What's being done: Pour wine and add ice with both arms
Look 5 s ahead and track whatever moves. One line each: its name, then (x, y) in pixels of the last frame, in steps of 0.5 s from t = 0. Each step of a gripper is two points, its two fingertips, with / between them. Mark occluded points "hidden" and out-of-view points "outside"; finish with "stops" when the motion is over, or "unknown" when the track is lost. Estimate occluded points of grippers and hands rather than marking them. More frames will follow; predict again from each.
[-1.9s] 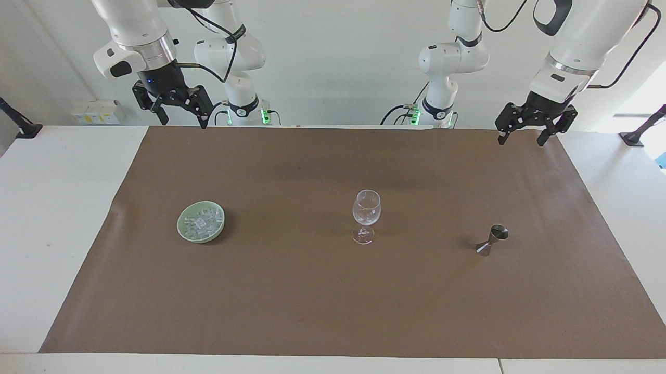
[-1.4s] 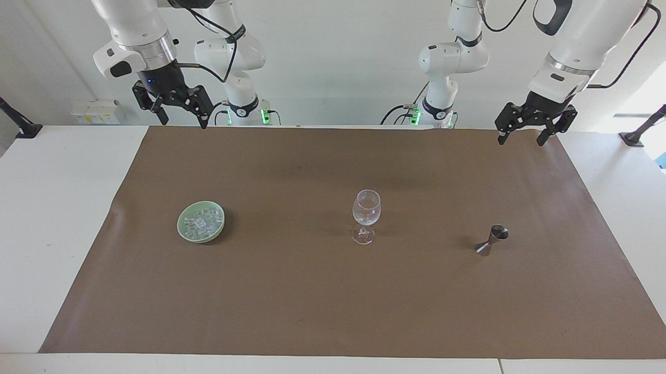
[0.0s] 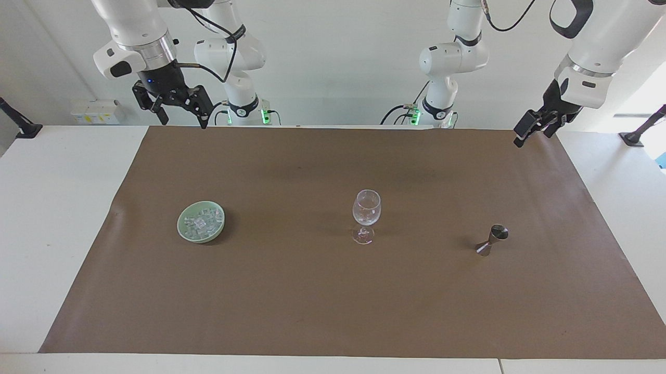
robot's left gripper: (520, 144)/(547, 135) (524, 153)/(532, 136) (526, 156)/(520, 137) (529, 159)/(518, 140) (540, 162)/(520, 142) (541, 174)/(517, 153) (538, 199)/(513, 177) (540, 213)/(511, 192) (530, 220)/(503, 200) (518, 227)/(493, 207) (511, 235)/(485, 215)

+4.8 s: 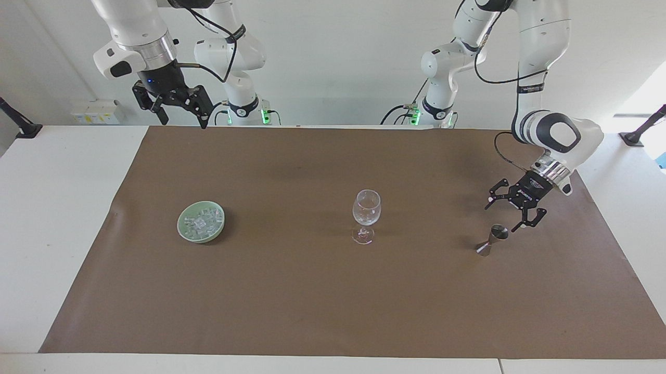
robot's left gripper: (513, 231)/(488, 211) (503, 239)/(478, 220) (500, 243)/(474, 224) (502, 245)/(475, 226) (500, 246)/(474, 228) (497, 247)/(475, 232) (499, 248)/(476, 234) (501, 249)/(479, 235) (499, 249)/(479, 237) (497, 249)/(479, 238) (492, 247)/(485, 243)

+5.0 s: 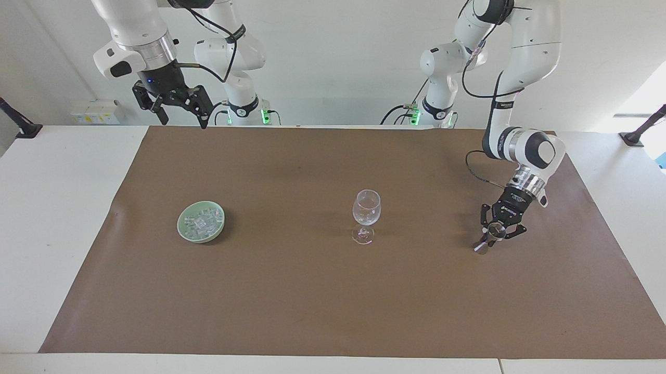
metal jigger: (489, 238) (489, 238) (495, 240) (488, 236) (472, 230) (451, 224) (435, 219) (407, 213) (399, 212) (389, 213) (386, 213)
robot's left gripper: (492, 247)/(485, 243) (493, 247)/(486, 243) (499, 249)/(492, 245) (487, 245)/(480, 241) (470, 240)/(463, 235) (448, 234)/(441, 228) (430, 228)/(423, 222) (410, 225)/(404, 220) (397, 222)/(391, 216) (391, 224)/(385, 218) (389, 223)/(383, 218)

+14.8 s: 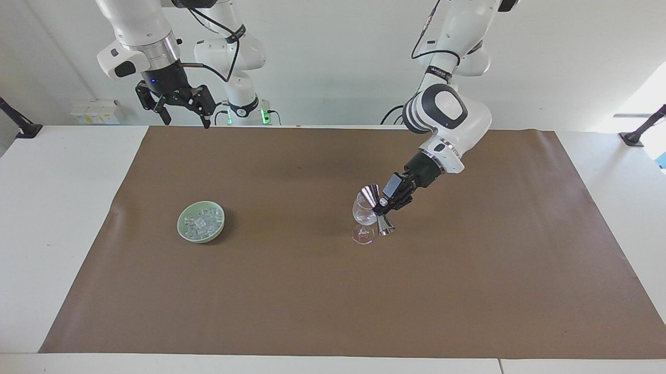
metal jigger: (377, 209) (377, 209) (379, 209) (381, 210) (389, 211) (400, 205) (410, 201) (422, 198) (444, 193) (471, 186) (492, 189)
robot's left gripper: (378, 214)/(379, 217) (378, 214)/(379, 217) (379, 214)/(381, 217) (382, 216)/(383, 218) (391, 217)/(389, 217) (402, 213)/(398, 211) (414, 209)/(408, 207) (425, 209)/(418, 206) (447, 203)/(440, 199) (473, 195)/(467, 189) (493, 197)/(487, 192)
robot's right gripper: (170, 122)/(207, 126) (170, 122)/(207, 126) (170, 122)/(207, 126) (170, 122)/(207, 126) (170, 122)/(207, 126) (169, 122)/(206, 126) (167, 122)/(204, 126) (158, 135)/(194, 139) (166, 166)/(200, 170) (170, 200)/(201, 205) (184, 220)/(210, 224)

